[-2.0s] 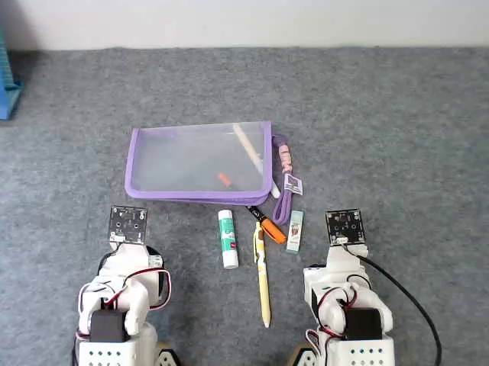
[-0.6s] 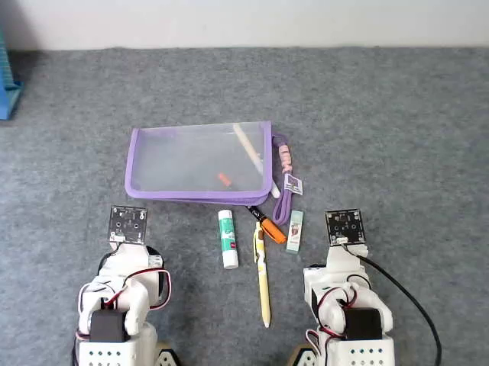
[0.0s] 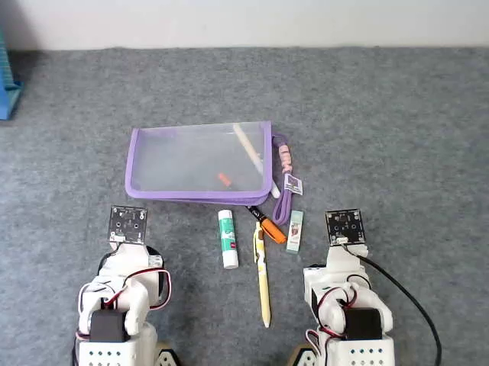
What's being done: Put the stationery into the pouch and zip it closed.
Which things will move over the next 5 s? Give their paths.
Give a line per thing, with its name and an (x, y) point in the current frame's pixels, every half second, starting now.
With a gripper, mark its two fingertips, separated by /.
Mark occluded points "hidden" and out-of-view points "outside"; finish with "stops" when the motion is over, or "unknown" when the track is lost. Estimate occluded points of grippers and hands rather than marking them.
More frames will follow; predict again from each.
translucent zip pouch with purple trim: (199, 162) (199, 162) (199, 162) (199, 162) (199, 162) (199, 162) (198, 163) (197, 163) (194, 165) (196, 163) (218, 146)
right gripper: (330, 268)/(336, 268) (330, 268)/(336, 268) (326, 268)/(332, 267) (336, 234)/(342, 234) (331, 209)/(342, 208) (318, 177)/(343, 174) (289, 156)/(319, 151) (276, 160)/(303, 155) (277, 161)/(293, 158) (283, 149)/(293, 146) (305, 103)/(316, 101)

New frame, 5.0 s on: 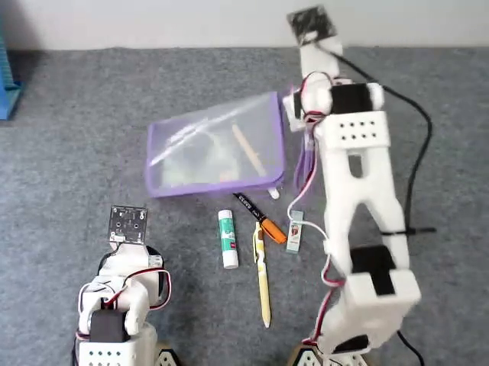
translucent zip pouch with purple trim: (218, 146) (244, 118) (228, 145) (220, 164) (219, 170) (221, 175) (221, 175) (221, 175) (219, 173) (215, 165) (215, 163)
left gripper: (131, 260)/(138, 260) (131, 260)/(138, 260) (131, 260)/(138, 260) (131, 260)/(138, 260) (125, 253)/(136, 252) (91, 216)/(130, 212) (131, 195)/(182, 198) (162, 185)/(213, 191) (176, 183)/(214, 188) (173, 182)/(186, 183) (173, 178)/(180, 178)
right gripper: (305, 103)/(316, 101) (269, 70)/(280, 64) (223, 124)/(232, 116) (233, 167)/(241, 158) (239, 177)/(247, 168) (243, 183)/(251, 174) (244, 185)/(251, 175) stops

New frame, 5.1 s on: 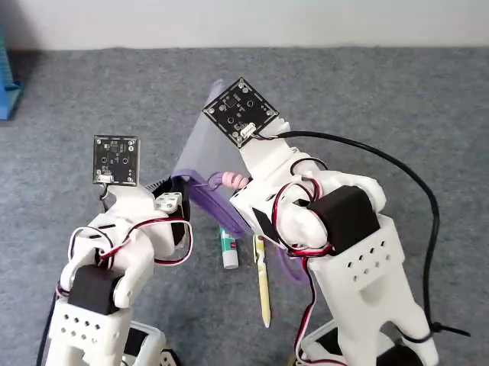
translucent zip pouch with purple trim: (215, 162) (212, 162) (230, 179) (234, 180) (228, 181) (185, 194) (175, 196) (171, 190) (166, 183) (161, 176) (160, 173)
pale green eraser: hidden hidden (295, 232) (295, 232) (295, 232) (295, 232) (295, 232) (295, 232) (295, 232) (295, 232) (303, 226)
left gripper: (173, 178)/(180, 178) (167, 178)/(173, 178) (172, 206)/(179, 207) (178, 212)/(185, 212) (171, 207)/(179, 208) (137, 220)/(144, 222) (127, 222)/(134, 225) (123, 214)/(130, 217) (119, 204)/(125, 206) (114, 193)/(120, 196) (113, 191)/(119, 193)
right gripper: (244, 188)/(251, 179) (255, 201)/(262, 191) (297, 204)/(305, 194) (303, 202)/(311, 193) (299, 195)/(308, 186) (274, 170)/(283, 161) (301, 176)/(334, 163) (303, 190)/(337, 179) (294, 204)/(323, 197) (286, 218)/(310, 214) (294, 212)/(313, 210)

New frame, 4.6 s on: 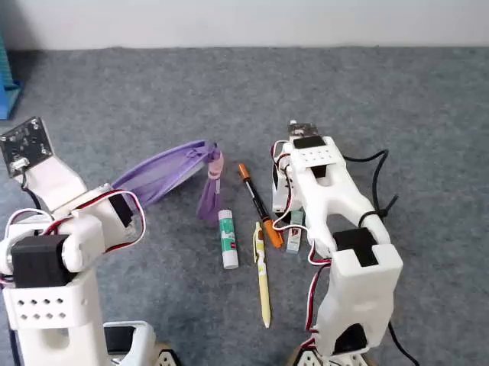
pale green eraser: (295, 232) (305, 224) (285, 207) (217, 177) (159, 159) (133, 159) hidden hidden hidden hidden hidden
cream and white pen: (295, 161) (295, 161) (295, 161) (295, 161) (295, 161) (295, 161) (295, 161) (295, 161) (295, 161) (297, 170) (301, 185)
right gripper: (284, 220)/(307, 217) (296, 210)/(315, 208) (274, 194)/(290, 189) (201, 170)/(218, 158) (140, 157)/(157, 139) (126, 163)/(141, 142) (156, 162)/(175, 140) (262, 160)/(298, 156) (291, 167)/(327, 166) (290, 184)/(321, 183) (293, 207)/(320, 205)

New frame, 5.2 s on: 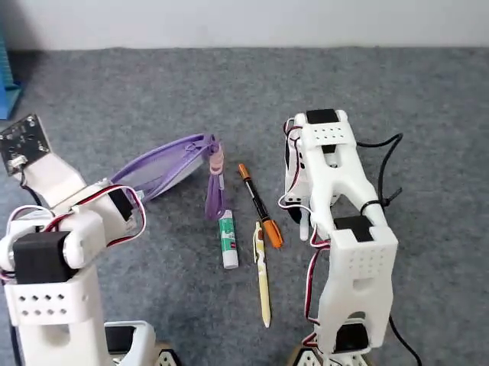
cream and white pen: (305, 199) (312, 221) (312, 221) (310, 221) (308, 227) (322, 225) (256, 191) (189, 156) (149, 157) (147, 188) (147, 188)
right gripper: (299, 222)/(326, 218) (307, 231)/(343, 229) (294, 217)/(325, 212) (292, 201)/(315, 197) (296, 201)/(306, 198) (310, 192)/(322, 190) (241, 165)/(254, 160) (171, 138)/(186, 130) (143, 125)/(164, 110) (204, 145)/(239, 130) (259, 170)/(297, 166)

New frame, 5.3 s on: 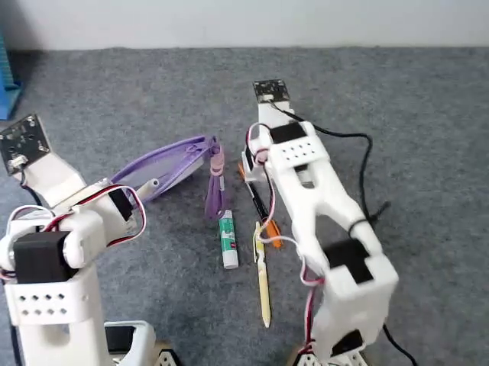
orange and black marker: (261, 206) (260, 206) (259, 209) (266, 217) (286, 233) (261, 222) (189, 159) (146, 121) (158, 140) (167, 169) (154, 179)
right gripper: (248, 174)/(279, 168) (238, 180)/(266, 172) (245, 183)/(261, 179) (256, 187)/(265, 185) (274, 192)/(284, 190) (242, 183)/(254, 178) (168, 124)/(183, 117) (122, 89)/(137, 81) (139, 116)/(155, 106) (173, 156)/(196, 138) (186, 176)/(216, 146)

